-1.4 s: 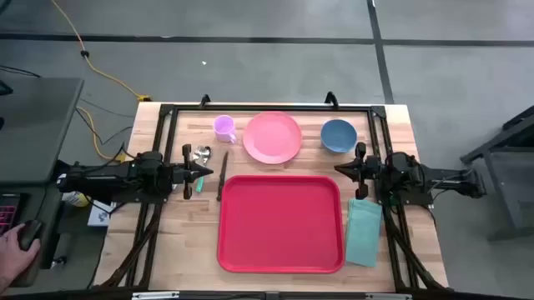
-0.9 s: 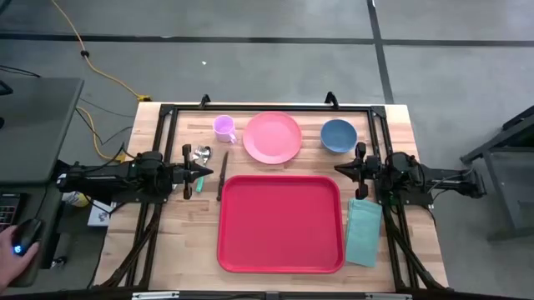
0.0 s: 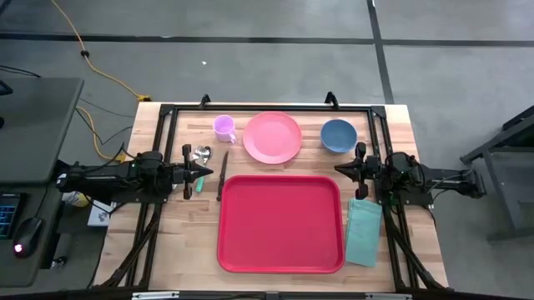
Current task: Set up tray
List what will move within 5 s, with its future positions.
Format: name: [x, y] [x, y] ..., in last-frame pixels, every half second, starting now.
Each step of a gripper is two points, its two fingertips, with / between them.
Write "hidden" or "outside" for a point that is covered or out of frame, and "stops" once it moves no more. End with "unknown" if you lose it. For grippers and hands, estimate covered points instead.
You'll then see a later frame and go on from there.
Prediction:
robot's right gripper: [335, 168]/[335, 168] [335, 168]/[335, 168] [335, 168]/[335, 168] [335, 167]/[335, 167] [336, 166]/[336, 166] [344, 153]/[344, 153] [348, 124]/[348, 124] [299, 119]/[299, 119] [271, 132]/[278, 122] [246, 142]/[255, 133] [238, 152]/[246, 142]

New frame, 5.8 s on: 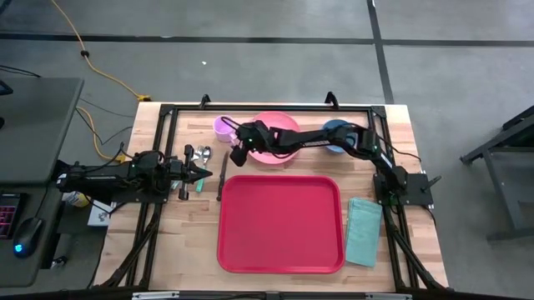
purple cup: [224, 129] [225, 129] [225, 129] [225, 129] [228, 127] [234, 125] [236, 122] [227, 112] [228, 113] [273, 134] [281, 180]
pink plate: [272, 137] [272, 137] [272, 137] [272, 137] [272, 137] [283, 140] [298, 145] stops
robot's right gripper: [231, 144]/[239, 134] [230, 143]/[239, 134] [228, 142]/[236, 133] [228, 143]/[235, 136] [230, 140]/[232, 138] [231, 139]/[231, 139] [227, 136]/[227, 136] [216, 124]/[216, 124] [218, 130]/[218, 130] [267, 150]/[267, 150] [275, 202]/[275, 202]

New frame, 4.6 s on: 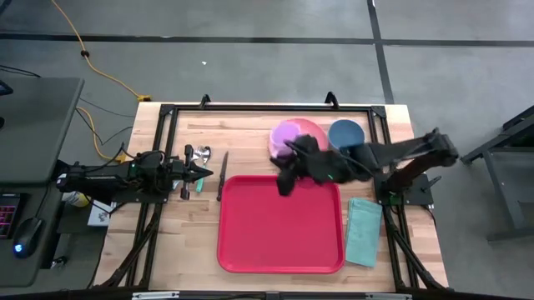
purple cup: [285, 139] [280, 191] [299, 189] [311, 187] [314, 188] [314, 190] [314, 190] [314, 191] [314, 191] stops
robot's right gripper: [271, 160]/[271, 159] [279, 211]/[279, 211] [296, 212]/[296, 212] [302, 201]/[302, 201] [303, 203]/[303, 203] [303, 206]/[304, 205] [304, 211]/[307, 207] [308, 216]/[312, 212] [307, 210]/[311, 206] [319, 201]/[323, 198] [323, 198]/[327, 195]

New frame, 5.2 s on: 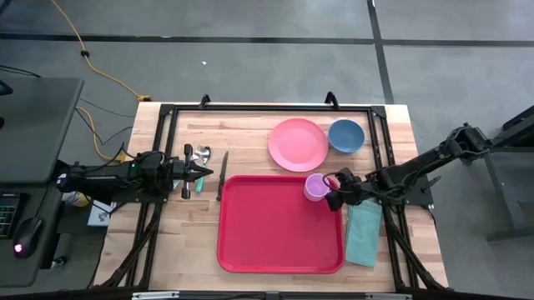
robot's right gripper: [324, 197]/[329, 194] [325, 196]/[330, 193] [328, 195]/[334, 191] [332, 201]/[339, 195] [336, 189]/[344, 183] [338, 141]/[347, 135] [343, 126]/[353, 121] [340, 129]/[348, 125] [334, 135]/[344, 133] [321, 147]/[331, 146] [321, 155]/[331, 156]

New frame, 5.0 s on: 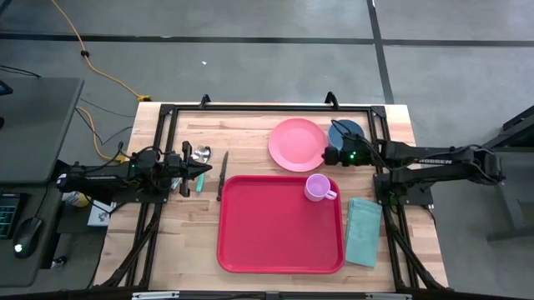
pink plate: [298, 145] [298, 145] [298, 145] [298, 145] [298, 145] [297, 145] [296, 144] [291, 146] [290, 147] [288, 147] [285, 146]
robot's right gripper: [321, 155]/[331, 156] [323, 157]/[333, 159] [323, 157]/[332, 160] [321, 155]/[331, 157] [311, 154]/[321, 154] [311, 153]/[320, 154] [314, 154]/[319, 155] [316, 154]/[316, 154] [315, 153]/[315, 153] [313, 151]/[313, 151] [310, 149]/[310, 149]

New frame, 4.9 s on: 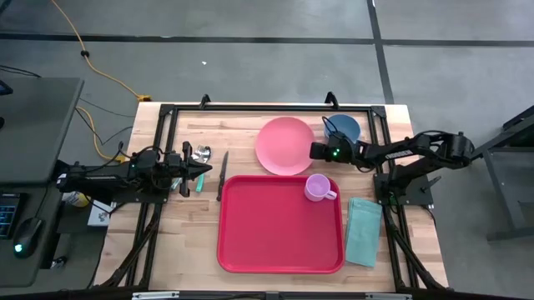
pink plate: [285, 146] [283, 146] [282, 144] [281, 144] [278, 143] [278, 126] [285, 107] [311, 139] [308, 182] [280, 216] [260, 217]
robot's right gripper: [310, 149]/[310, 149] [307, 145]/[308, 145] [306, 137]/[306, 137] [302, 129]/[302, 129] [298, 127]/[298, 127] [301, 114]/[301, 114] [324, 95]/[324, 95] [335, 104]/[335, 104] [328, 137]/[328, 137] [307, 172]/[307, 172] [292, 181]/[292, 181]

